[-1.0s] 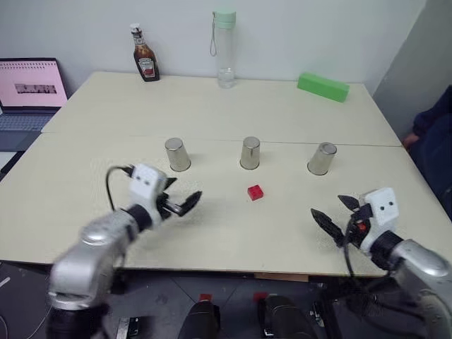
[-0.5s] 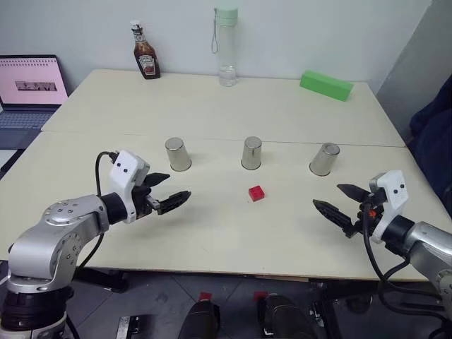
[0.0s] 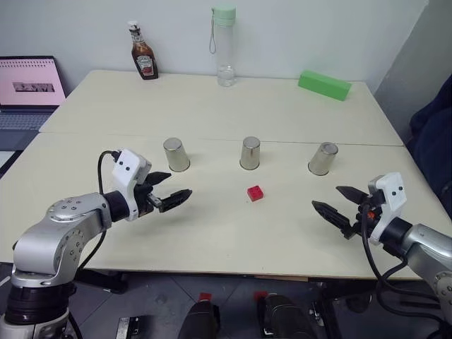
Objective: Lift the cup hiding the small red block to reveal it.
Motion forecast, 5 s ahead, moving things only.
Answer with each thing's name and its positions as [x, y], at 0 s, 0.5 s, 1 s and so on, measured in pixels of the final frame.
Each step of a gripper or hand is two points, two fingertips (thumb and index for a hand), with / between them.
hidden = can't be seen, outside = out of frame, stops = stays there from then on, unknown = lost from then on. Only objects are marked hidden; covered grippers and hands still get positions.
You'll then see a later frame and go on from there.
metal cup: [250, 153] [250, 153] [249, 153] [246, 155] [256, 189] [246, 153] [287, 145] hidden [320, 159] stops
metal cup: [323, 159] [323, 159] [323, 159] [323, 159] [323, 159] [320, 158] [264, 160] [239, 155] stops
left gripper: [172, 174]/[192, 191] [177, 174]/[196, 191] [177, 175]/[197, 192] [176, 172]/[196, 189] [174, 172]/[194, 189] [173, 171]/[193, 188] [173, 170]/[193, 187] [182, 169]/[201, 187] [217, 166]/[233, 191] [234, 169]/[248, 198] [236, 171]/[251, 199]
right gripper: [335, 187]/[311, 201] [336, 186]/[312, 200] [336, 184]/[311, 198] [336, 185]/[312, 198] [336, 185]/[312, 198] [337, 185]/[313, 198] [338, 184]/[313, 197] [338, 181]/[313, 193] [341, 167]/[315, 175] [332, 156]/[306, 161] [330, 153]/[310, 156]
hand on the left: outside outside outside [257, 155]/[235, 157] [267, 193]/[244, 196] [256, 162]/[235, 162] [295, 151]/[275, 145] outside [374, 149]/[368, 145] outside outside
hand on the right: outside outside outside outside outside [327, 150]/[311, 157] [272, 154]/[255, 162] [247, 153]/[230, 161] outside outside outside

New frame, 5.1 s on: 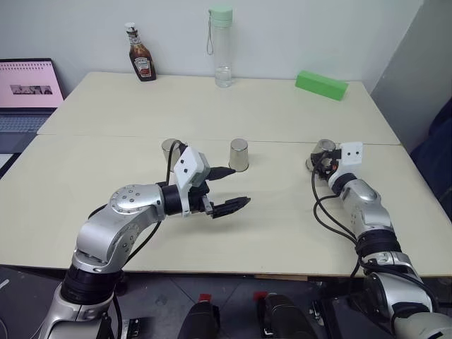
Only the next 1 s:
metal cup: [321, 156] [343, 143] [346, 172]
right gripper: [331, 153]/[311, 155] [351, 138]/[333, 141] [355, 166]/[336, 169]

